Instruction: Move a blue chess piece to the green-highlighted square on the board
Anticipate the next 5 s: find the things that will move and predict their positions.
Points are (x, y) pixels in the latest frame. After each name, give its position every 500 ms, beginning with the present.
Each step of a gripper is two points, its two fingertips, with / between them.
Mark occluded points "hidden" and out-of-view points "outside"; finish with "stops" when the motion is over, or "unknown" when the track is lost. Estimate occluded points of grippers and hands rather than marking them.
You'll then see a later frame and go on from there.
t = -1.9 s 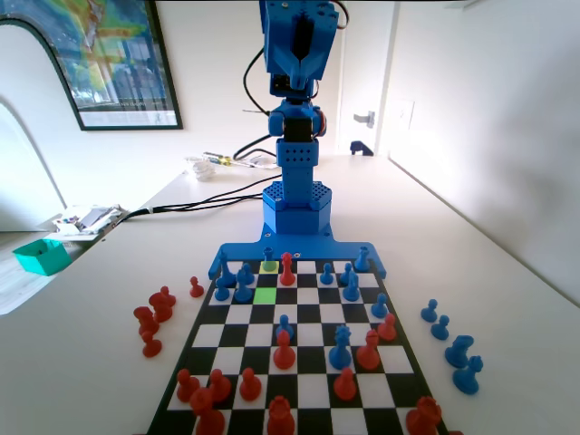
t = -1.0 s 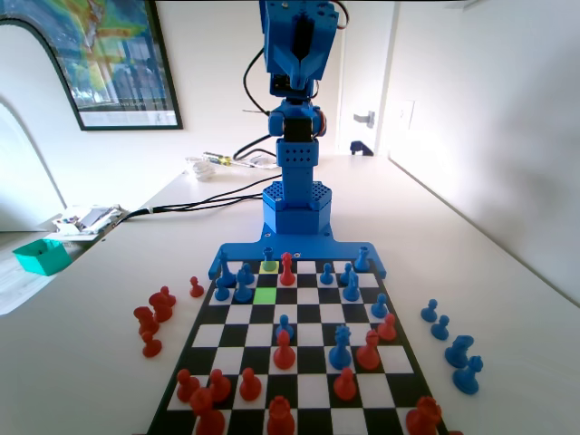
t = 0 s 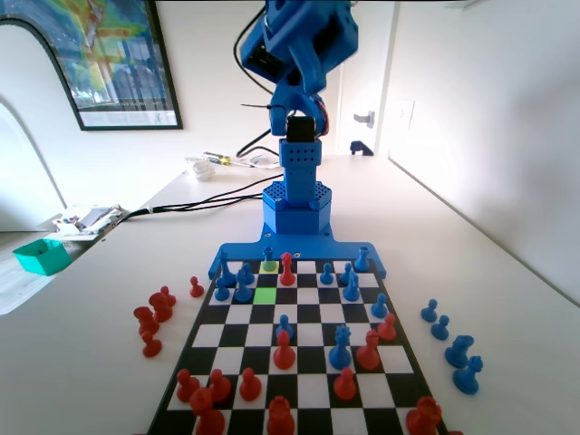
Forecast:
gripper: (313, 123)/(313, 123) (301, 170)/(301, 170) (292, 202)/(292, 202) (270, 237)/(274, 234) (268, 257)/(275, 250) (266, 267)/(275, 259) (268, 275)/(276, 268) (268, 277)/(270, 274) (268, 276)/(271, 273) (257, 261)/(260, 258) (257, 271)/(261, 268)

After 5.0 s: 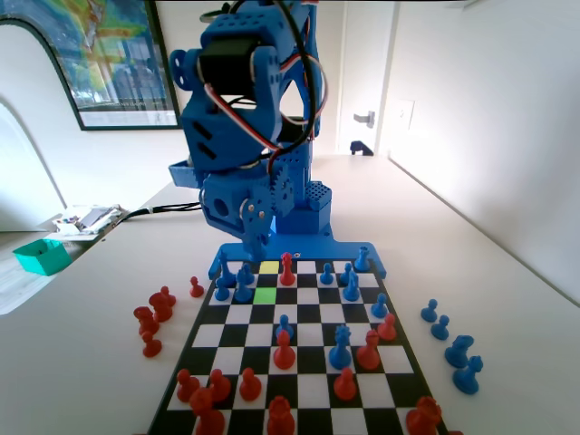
blue rook: (259, 254) (263, 274) (263, 281) (264, 286) stops
gripper: (257, 271)/(261, 268) (260, 293)/(263, 290) (258, 303)/(262, 300) (259, 306)/(263, 303) (259, 308)/(267, 302) (257, 283)/(265, 276) (238, 244)/(238, 244) (256, 170)/(256, 170) (289, 143)/(289, 143) (296, 142)/(296, 142) (297, 124)/(297, 124)

